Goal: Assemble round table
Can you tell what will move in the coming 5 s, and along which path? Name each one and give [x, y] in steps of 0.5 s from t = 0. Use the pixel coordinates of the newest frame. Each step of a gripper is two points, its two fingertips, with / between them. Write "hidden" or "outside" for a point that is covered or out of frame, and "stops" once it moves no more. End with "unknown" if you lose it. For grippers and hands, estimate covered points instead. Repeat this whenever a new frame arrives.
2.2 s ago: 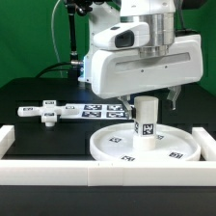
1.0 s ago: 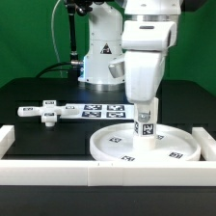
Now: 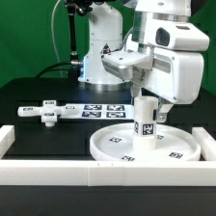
gripper: [158, 119]/[139, 107] [153, 117]/[141, 109] [148, 117]/[143, 110] [141, 114]/[150, 109] [138, 113]/[155, 109] [135, 112]/[157, 111] [119, 93]/[150, 89] [113, 90]/[143, 86] [71, 93]/[99, 88] [68, 94]/[95, 89] [59, 98]/[82, 91]

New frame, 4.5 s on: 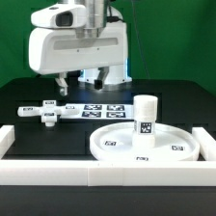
white cross-shaped table base: [49, 112] [49, 112] [49, 112] [49, 112] [49, 112] [49, 112] [49, 112] [55, 107] [65, 99] [78, 90] [100, 78]
gripper: [68, 94]/[95, 89] [59, 98]/[82, 91] [44, 100]/[65, 93] [37, 102]/[58, 94] [36, 109]/[57, 102] [38, 112]/[59, 104] [38, 115]/[59, 106] [39, 117]/[58, 109] [42, 114]/[56, 108] [71, 92]/[86, 86] [91, 81]/[108, 75]

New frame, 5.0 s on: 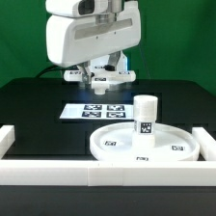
white cross-shaped table base: [100, 78] [115, 76] [129, 74] [143, 79] [146, 82] [146, 83] [145, 87] [144, 90] [143, 90] [143, 91] [145, 91]
gripper: [91, 81]/[108, 75] [99, 79]/[115, 73] [127, 76]/[141, 70] [138, 84]/[152, 76] [139, 85]/[152, 79] [139, 85]/[152, 78] [139, 87]/[151, 80] [136, 94]/[149, 87] [136, 94]/[149, 87] [136, 94]/[149, 87] [133, 94]/[155, 89]

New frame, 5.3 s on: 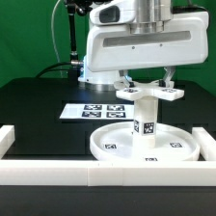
gripper: [134, 93]/[159, 90] [136, 92]/[160, 93] [140, 92]/[158, 95] [143, 92]/[154, 96] [141, 85]/[159, 89] [144, 76]/[164, 78] [137, 79]/[171, 77] [135, 79]/[174, 76] [142, 81]/[176, 76] [146, 82]/[168, 76] [151, 82]/[159, 77]

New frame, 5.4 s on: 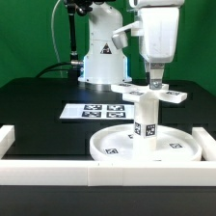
gripper: [156, 87]/[151, 82] [156, 89]/[143, 83] [153, 94]/[140, 88] [150, 95]/[141, 91] [147, 96]/[143, 91] [138, 96]/[150, 91] [136, 95]/[157, 92] [134, 94]/[158, 93] [134, 93]/[158, 93] [139, 93]/[155, 94] [144, 93]/[150, 95]

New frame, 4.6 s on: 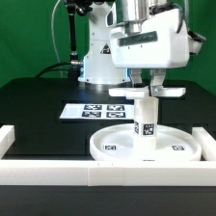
gripper: [141, 93]/[154, 95] [145, 92]/[149, 95] [146, 87]/[152, 90] [147, 75]/[159, 73] [141, 78]/[171, 75] [137, 79]/[174, 75] [135, 79]/[172, 74] [138, 79]/[168, 75] [149, 80]/[167, 76] [151, 82]/[154, 77] [151, 87]/[147, 81]

